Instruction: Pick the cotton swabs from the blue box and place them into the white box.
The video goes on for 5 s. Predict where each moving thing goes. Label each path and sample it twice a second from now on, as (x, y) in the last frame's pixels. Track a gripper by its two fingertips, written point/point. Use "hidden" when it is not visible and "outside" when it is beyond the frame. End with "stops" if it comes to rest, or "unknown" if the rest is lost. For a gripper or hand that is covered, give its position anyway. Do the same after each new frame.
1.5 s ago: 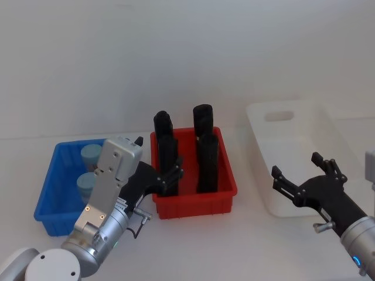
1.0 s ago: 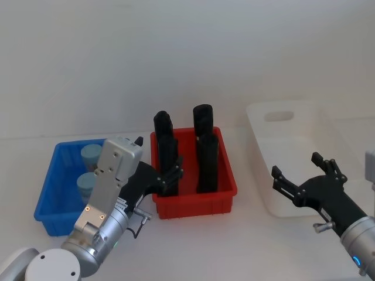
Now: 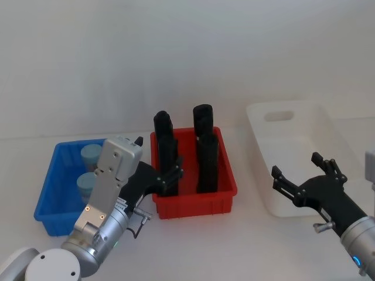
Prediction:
cotton swab jar with blue lid: (91, 191) hidden hidden hidden hidden (91, 191) (90, 191) (89, 190) (85, 190) (85, 177) (107, 168)
robot's left gripper: (140, 142)/(178, 160) (137, 140)/(175, 158) (120, 140)/(158, 154) (98, 147)/(135, 159) (83, 157)/(118, 167) (75, 164)/(109, 171) (71, 169)/(104, 174) (67, 173)/(99, 178) (70, 177)/(93, 180) (71, 165)/(93, 168) (83, 140)/(105, 146)

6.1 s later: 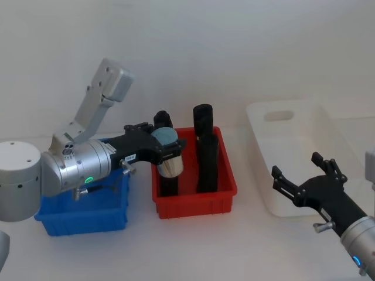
cotton swab jar with blue lid: (168, 152) (174, 153) (181, 154) (185, 155) (186, 155) (186, 155) (185, 155) (184, 155) (186, 154) (190, 153) (234, 145)
robot's left gripper: (161, 129)/(180, 143) (176, 131)/(195, 146) (180, 131)/(199, 147) (181, 132)/(200, 147) (181, 132)/(200, 147) (181, 132)/(200, 147) (181, 132)/(200, 147) (181, 132)/(200, 147) (180, 130)/(202, 148) (177, 128)/(204, 151) (177, 128)/(204, 151)
robot's right gripper: (274, 170)/(312, 156) (272, 171)/(310, 157) (250, 181)/(286, 161) (216, 189)/(248, 162) (197, 188)/(227, 161) (183, 186)/(212, 158) (173, 182)/(201, 154) (168, 176)/(190, 154) (167, 174)/(186, 154) (175, 170)/(195, 151) (205, 160)/(227, 143)

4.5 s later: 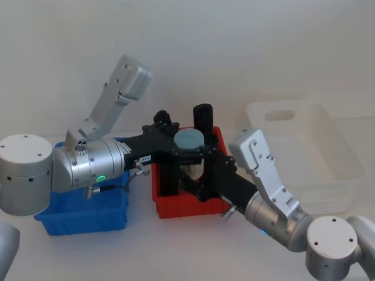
cotton swab jar with blue lid: (190, 153) (234, 145) (279, 137) (314, 133) (319, 143) (307, 179) (305, 186) stops
robot's left gripper: (177, 128)/(204, 151) (177, 128)/(204, 151) (177, 128)/(204, 151) (177, 128)/(204, 151) (177, 128)/(204, 151) (177, 128)/(204, 151) (177, 128)/(204, 151) (176, 129)/(204, 151) (170, 131)/(200, 154) (161, 134)/(193, 156) (150, 138)/(185, 158)
robot's right gripper: (175, 170)/(195, 151) (205, 160)/(227, 143) (257, 147)/(281, 135) (297, 143)/(322, 135) (304, 144)/(329, 137) (299, 145)/(329, 137) (296, 144)/(331, 134) (296, 143)/(331, 133) (291, 150)/(327, 139) (280, 163)/(318, 150) (274, 170)/(312, 156)

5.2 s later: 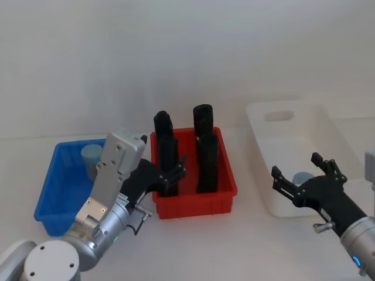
black roll of bags: (207, 163) (207, 163) (207, 163) (207, 163) (207, 163) (207, 163) (207, 163) (207, 163) (209, 156) (210, 147) (212, 138)
robot's right gripper: (274, 170)/(312, 156) (274, 170)/(312, 156) (273, 169)/(311, 155) (264, 166)/(300, 150) (244, 162)/(276, 145) (223, 162)/(251, 143) (204, 162)/(229, 142) (192, 164)/(216, 144) (188, 161)/(206, 146) (192, 152)/(203, 142) (199, 127)/(209, 119)

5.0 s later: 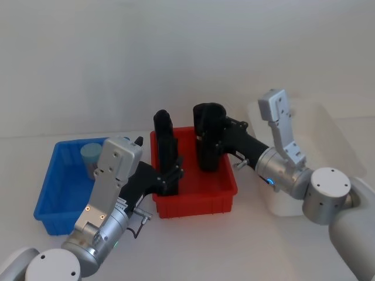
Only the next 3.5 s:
black roll of bags: (212, 138) (231, 116) (265, 113) (279, 130) (280, 159) (281, 169) (282, 167) (284, 167)
robot's right gripper: (199, 127)/(209, 119) (218, 104)/(229, 97) (252, 95)/(265, 89) (278, 101)/(292, 96) (278, 108)/(303, 100) (275, 111)/(311, 99) stops

